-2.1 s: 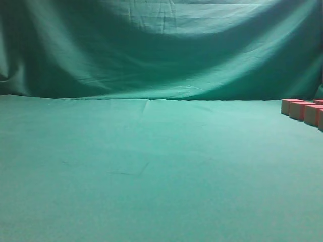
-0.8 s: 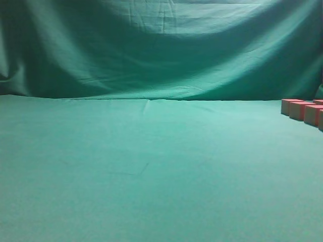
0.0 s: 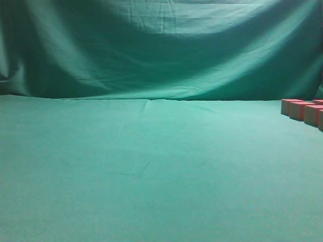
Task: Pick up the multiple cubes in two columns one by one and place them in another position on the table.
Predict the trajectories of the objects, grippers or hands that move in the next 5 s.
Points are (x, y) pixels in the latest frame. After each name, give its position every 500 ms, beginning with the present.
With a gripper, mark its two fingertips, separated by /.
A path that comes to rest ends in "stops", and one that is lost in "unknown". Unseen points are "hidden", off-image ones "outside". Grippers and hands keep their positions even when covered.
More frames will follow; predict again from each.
pink cube: hidden hidden hidden hidden hidden hidden hidden hidden (311, 75) (245, 48) (193, 78)
black robot gripper: outside outside outside outside outside outside (321, 131)/(322, 129) (313, 111)/(322, 109) (303, 84)/(322, 82) (234, 50)/(258, 51) (185, 84)/(204, 82)

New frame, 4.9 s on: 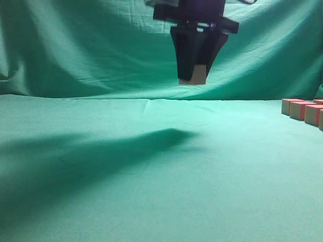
pink cube: (192, 74) (195, 101) (196, 106) (196, 110) (197, 115) stops
black robot gripper: (185, 80)/(203, 78) (188, 106)/(205, 103) (183, 104)/(207, 100) (178, 103)/(209, 97) (173, 101)/(210, 94) outside outside outside outside outside outside

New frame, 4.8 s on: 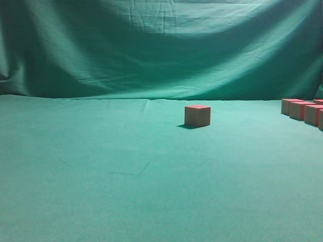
pink cube: hidden hidden hidden hidden (156, 81) (160, 92) (163, 102) (166, 111) stops
black robot gripper: outside outside outside outside (149, 88)/(160, 85) (154, 98)/(164, 95) (158, 108)/(168, 105) (161, 117)/(171, 114) (161, 119)/(171, 115) (159, 115)/(172, 109) (165, 80)/(185, 70)

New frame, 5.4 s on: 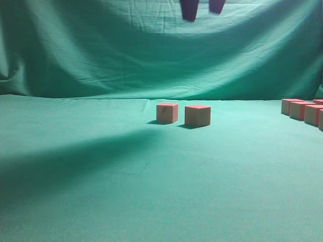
pink cube: (321, 120) (321, 120) (321, 120) (321, 120) (321, 120) (321, 120) (307, 91) (223, 47) (154, 46) (141, 76) (133, 95)
black robot gripper: (189, 21)/(216, 13) outside (316, 86)/(322, 86) (313, 98)/(322, 98) (311, 115)/(322, 115) (311, 128)/(322, 127) (300, 99)/(316, 97) (211, 52)/(238, 50) (143, 51)/(168, 51) (130, 82)/(153, 80) (123, 102)/(145, 99)

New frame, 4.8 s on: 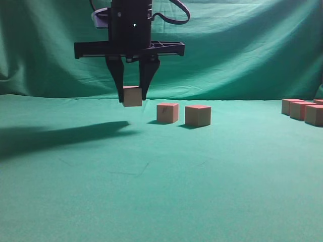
pink cube: (132, 96) (135, 97) (138, 111) (139, 113) stops
black robot gripper: (122, 102)/(144, 100) (125, 104)/(146, 101) (127, 117)/(149, 114) (127, 121)/(151, 117) (121, 123)/(154, 117) (118, 121)/(153, 115) (111, 71)/(143, 67) outside outside outside outside

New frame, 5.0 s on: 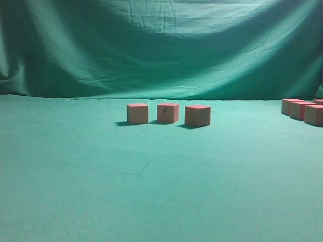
pink cube: hidden hidden hidden hidden hidden (117, 68) (100, 103) (113, 114) (114, 114) stops
black robot gripper: outside outside outside outside outside (102, 69)/(132, 79) (86, 110)/(115, 109) (99, 121)/(126, 120) (101, 121)/(127, 120) stops

